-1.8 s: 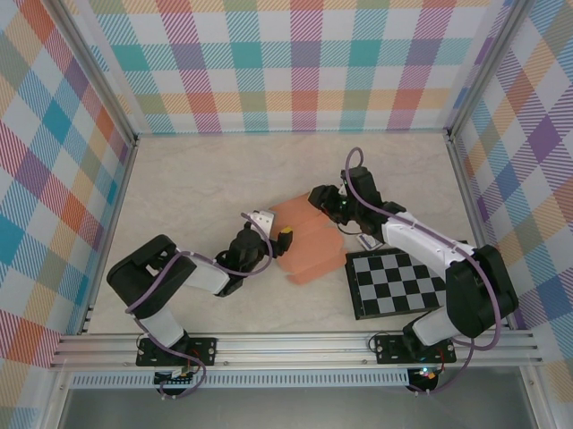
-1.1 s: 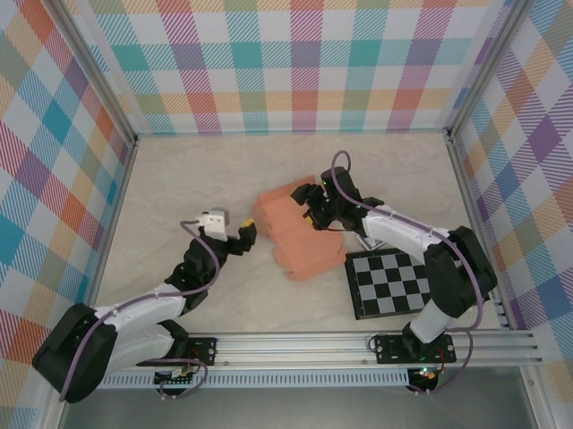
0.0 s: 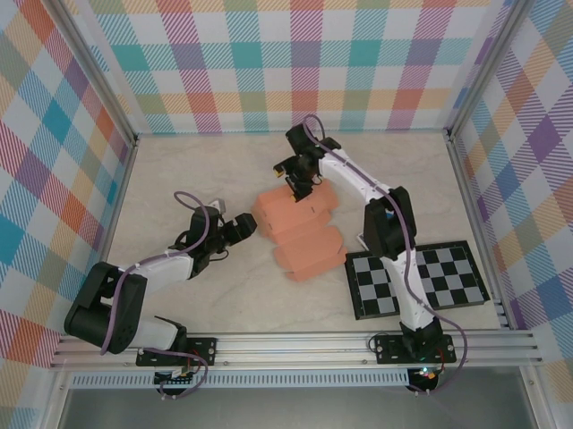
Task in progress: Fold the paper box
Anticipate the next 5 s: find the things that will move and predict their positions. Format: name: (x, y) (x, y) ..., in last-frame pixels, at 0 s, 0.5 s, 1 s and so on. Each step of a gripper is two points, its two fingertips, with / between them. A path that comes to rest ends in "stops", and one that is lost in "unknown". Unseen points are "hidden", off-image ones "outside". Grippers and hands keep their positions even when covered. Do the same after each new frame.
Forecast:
salmon-pink paper box: (300, 230) (300, 231) (300, 231) (299, 230) (298, 228) (289, 215) (285, 208) (283, 204) (282, 201) (284, 207) (285, 207)
robot's left gripper: (234, 230)/(252, 221) (233, 230)/(251, 220) (232, 231)/(250, 221) (232, 231)/(250, 222) (230, 229)/(248, 220) (224, 227)/(244, 219) (224, 226)/(245, 223) (220, 226)/(242, 224) (211, 225)/(234, 222) (217, 229)/(238, 229) (236, 223)/(250, 225)
robot's right gripper: (280, 177)/(293, 195) (285, 186)/(293, 200) (284, 187)/(292, 202) (285, 193)/(289, 202) (283, 187)/(285, 190) (271, 169)/(271, 169) (272, 187)/(272, 187) (272, 174)/(272, 174) (272, 175)/(272, 175) (273, 184)/(273, 184) (275, 185)/(275, 185)

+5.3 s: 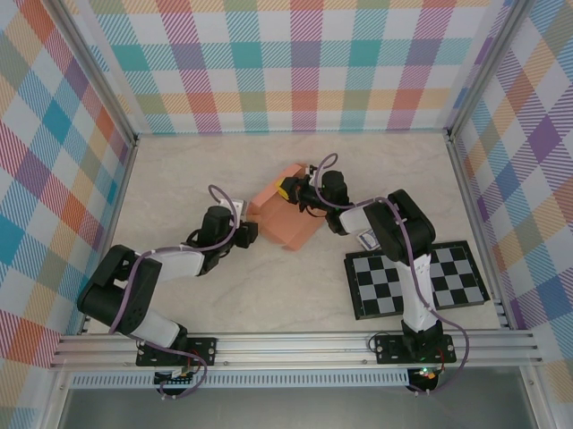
salmon-pink paper box: (286, 207) (285, 208) (283, 209) (282, 210) (281, 215) (279, 219) (277, 221) (272, 218) (268, 212) (275, 217) (278, 227)
robot's left gripper: (243, 223)/(255, 225) (248, 224)/(257, 224) (247, 222)/(255, 222) (251, 219)/(258, 219) (245, 218)/(255, 216) (248, 214)/(253, 214) (245, 213)/(247, 212) (242, 214)/(243, 214) (239, 212)/(241, 211) (256, 213)/(257, 213) (261, 224)/(262, 224)
robot's right gripper: (276, 185)/(276, 185) (274, 186)/(274, 186) (273, 187)/(273, 187) (270, 189)/(270, 189) (271, 193)/(271, 193) (274, 193)/(274, 193) (271, 197)/(271, 197) (271, 210)/(276, 219) (306, 197)/(318, 209) (343, 183)/(360, 182) (329, 191)/(339, 186)

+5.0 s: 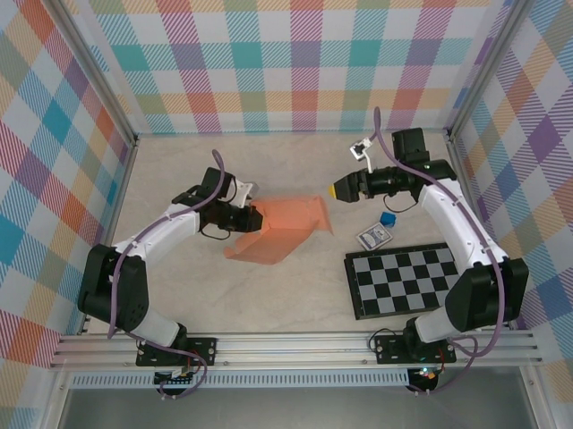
robot's right gripper: (329, 191)/(339, 186) (313, 204)/(326, 199) (311, 219)/(323, 212) (303, 217)/(316, 210) (336, 190)/(344, 190) (321, 215)/(327, 213) (301, 222)/(307, 219) (300, 216)/(310, 212) (304, 210)/(315, 206) (305, 210)/(316, 207) (308, 206)/(312, 205)

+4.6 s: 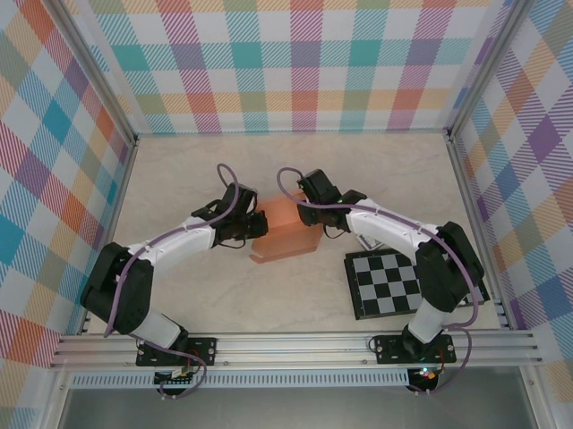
salmon-pink paper box: (287, 227) (289, 231) (290, 235) (291, 236) (291, 235) (288, 233) (288, 233) (288, 233) (289, 231) (291, 230) (298, 232)
robot's right gripper: (306, 210)/(314, 207) (309, 207)/(312, 206) (311, 212)/(315, 211) (309, 214)/(317, 212) (311, 215)/(314, 214) (311, 212)/(326, 210) (320, 206)/(338, 204) (326, 214)/(336, 209) (311, 220)/(315, 215) (304, 217)/(311, 211) (307, 204)/(309, 202)

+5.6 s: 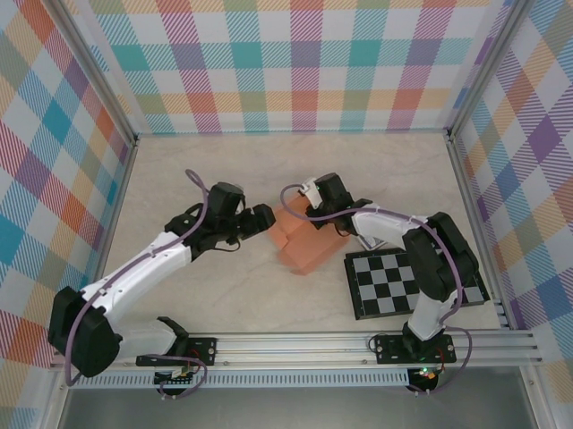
salmon-pink paper box: (307, 232) (306, 251) (307, 260) (305, 260) (304, 259) (304, 260) (303, 261) (303, 262) (298, 260) (290, 259) (289, 258)
robot's left gripper: (248, 228)/(270, 218) (241, 224)/(261, 216) (254, 231)/(273, 223) (253, 236)/(272, 228) (255, 228)/(274, 221) (263, 231)/(283, 227) (266, 231)/(286, 227) (267, 230)/(287, 226) (269, 229)/(288, 225) stops
robot's right gripper: (311, 209)/(312, 207) (295, 230)/(296, 228) (289, 240)/(290, 234) (284, 240)/(288, 227) (296, 243)/(300, 227) (288, 231)/(292, 219) (283, 230)/(287, 220) (290, 235)/(296, 224) (284, 228)/(286, 226) (284, 226)/(287, 222) (280, 224)/(286, 217)

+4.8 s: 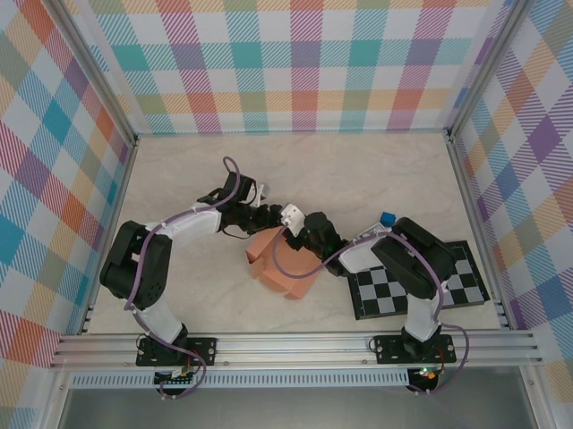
robot's left gripper: (271, 227)/(288, 223) (272, 224)/(288, 219) (273, 224)/(288, 219) (273, 225)/(288, 219) (273, 222)/(288, 216) (274, 222)/(289, 214) (263, 217)/(282, 210) (258, 203)/(281, 204) (270, 212)/(294, 221) (274, 214)/(292, 220) (278, 214)/(297, 220)
robot's right gripper: (281, 224)/(285, 219) (281, 219)/(283, 217) (282, 221)/(290, 214) (285, 227)/(294, 219) (285, 221)/(288, 219) (286, 225)/(295, 218) (293, 231)/(303, 220) (317, 219)/(333, 210) (328, 226)/(346, 221) stops

